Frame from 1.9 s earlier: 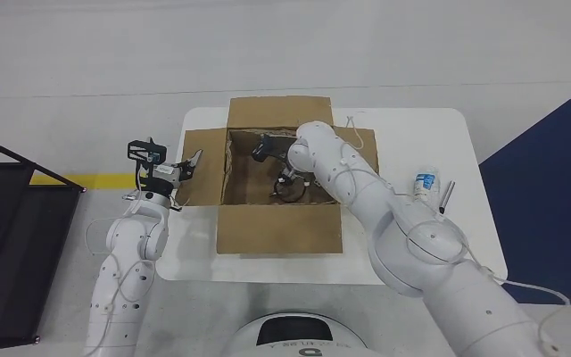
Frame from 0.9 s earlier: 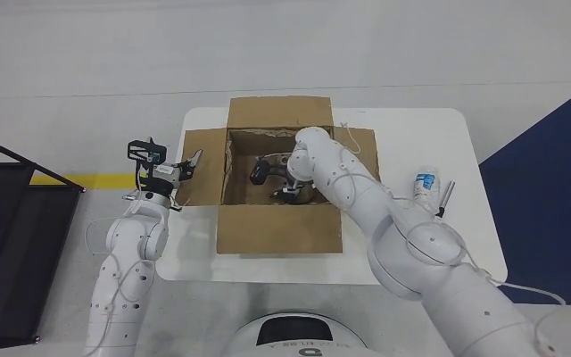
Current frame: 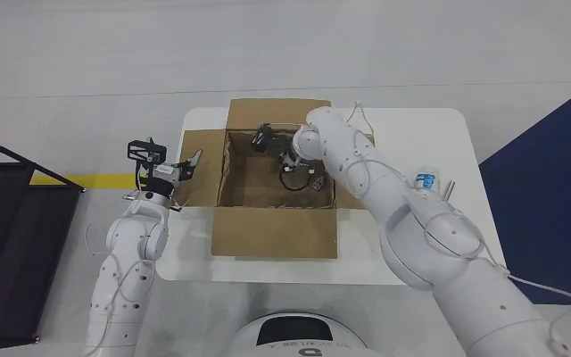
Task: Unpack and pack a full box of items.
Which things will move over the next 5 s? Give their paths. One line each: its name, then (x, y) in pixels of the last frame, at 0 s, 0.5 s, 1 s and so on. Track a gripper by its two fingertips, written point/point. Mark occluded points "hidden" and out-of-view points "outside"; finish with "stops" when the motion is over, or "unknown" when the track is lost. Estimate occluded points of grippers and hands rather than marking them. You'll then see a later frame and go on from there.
open cardboard box: (277, 174) (277, 174) (277, 174) (277, 174) (277, 174) (276, 180) (275, 188) (273, 196) stops
blocky metal part: (318, 183) (318, 183) (318, 183) hidden hidden hidden hidden hidden hidden hidden (315, 201)
small metal connector: (280, 206) (280, 206) (280, 206) (280, 206) (280, 206) (280, 211) (279, 218) (278, 224) stops
robot's right gripper: (282, 168)/(282, 168) (278, 179)/(289, 161) (277, 176)/(291, 155) (273, 183)/(287, 159) (268, 191)/(289, 155) (264, 205)/(279, 168) (261, 243)/(262, 200) (282, 244)/(285, 200) (270, 219)/(282, 178) (267, 208)/(279, 174) (271, 199)/(277, 181)

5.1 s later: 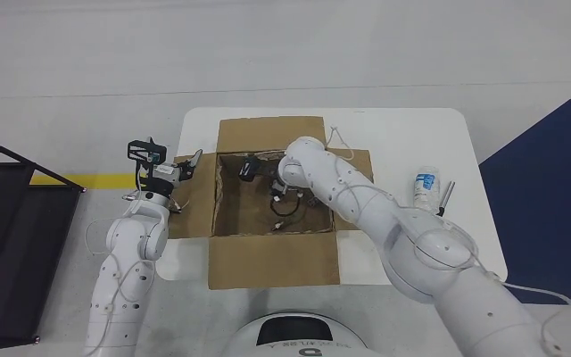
round metal flange: hidden hidden hidden hidden (403, 173) (412, 171) (464, 197) (470, 208) (462, 213) (459, 215) (457, 217)
robot's right gripper: (271, 195)/(275, 183) (261, 193)/(262, 190) (251, 202)/(251, 198) (267, 198)/(268, 193) (368, 168)/(371, 165) (398, 174)/(402, 172) (467, 191)/(471, 191) (461, 204)/(465, 204) (456, 209)/(464, 209) (446, 213)/(467, 211) (452, 208)/(476, 205)

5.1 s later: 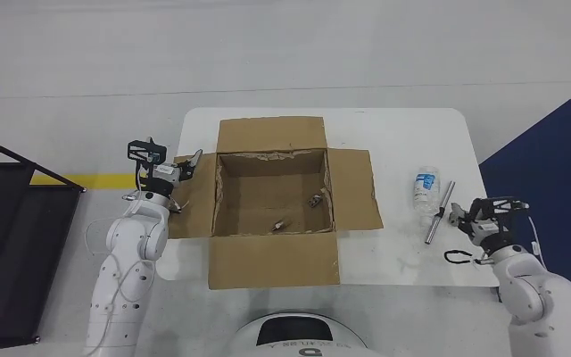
robot's right gripper: (448, 205)/(472, 201) (426, 206)/(468, 194) (367, 221)/(412, 184) (337, 222)/(373, 169) (292, 217)/(305, 169) (297, 212)/(306, 171) (306, 206)/(312, 177) (310, 208)/(314, 187) (313, 206)/(315, 195) (288, 203)/(289, 194) (279, 198)/(280, 189)

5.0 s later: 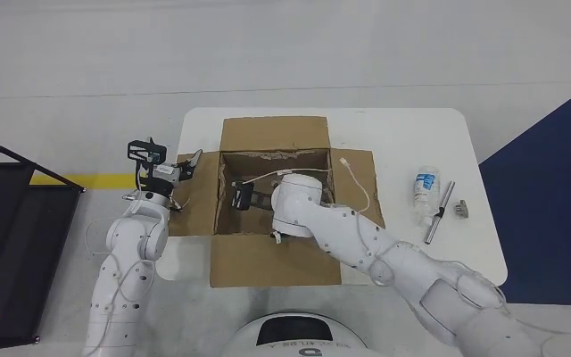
robot's right gripper: (279, 198)/(280, 189) (301, 195)/(306, 185) (381, 199)/(382, 199) (394, 211)/(395, 210) (368, 227)/(418, 198) (310, 225)/(348, 172) (307, 225)/(344, 172) (271, 212)/(289, 172) (272, 225)/(285, 197) (277, 236)/(288, 209) (273, 216)/(275, 210)

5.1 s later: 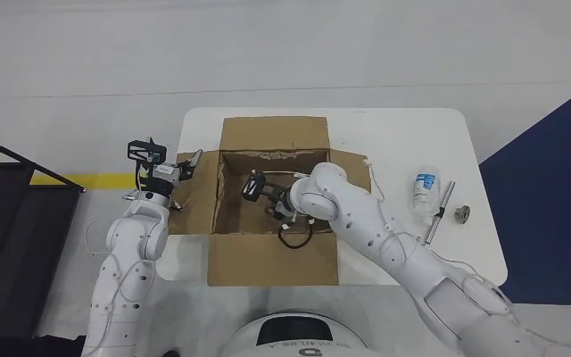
robot's right gripper: (271, 209)/(272, 207) (271, 198)/(273, 195) (286, 187)/(288, 184) (299, 191)/(299, 190) (273, 194)/(273, 193) (265, 233)/(285, 192) (266, 237)/(287, 194) (283, 245)/(301, 209) (287, 227)/(295, 213) (286, 233)/(298, 211) (298, 242)/(307, 222)

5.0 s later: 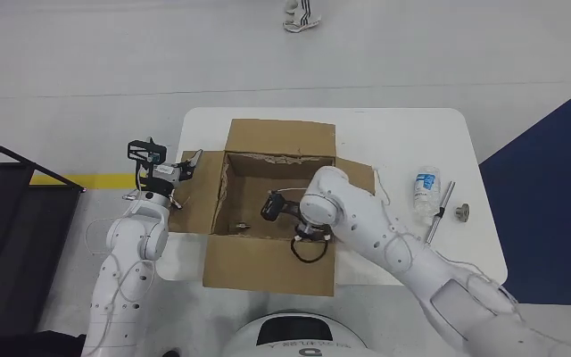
open cardboard box: (276, 201) (276, 201) (276, 201) (276, 203) (277, 207) (278, 211) stops
robot's right gripper: (298, 242)/(307, 222) (307, 232)/(308, 229) (281, 223)/(286, 210) (270, 238)/(287, 194) (274, 255)/(279, 211) (281, 254)/(286, 212) (295, 261)/(303, 219) (294, 249)/(301, 207) (293, 250)/(300, 207) (288, 249)/(291, 204) (290, 251)/(288, 207)

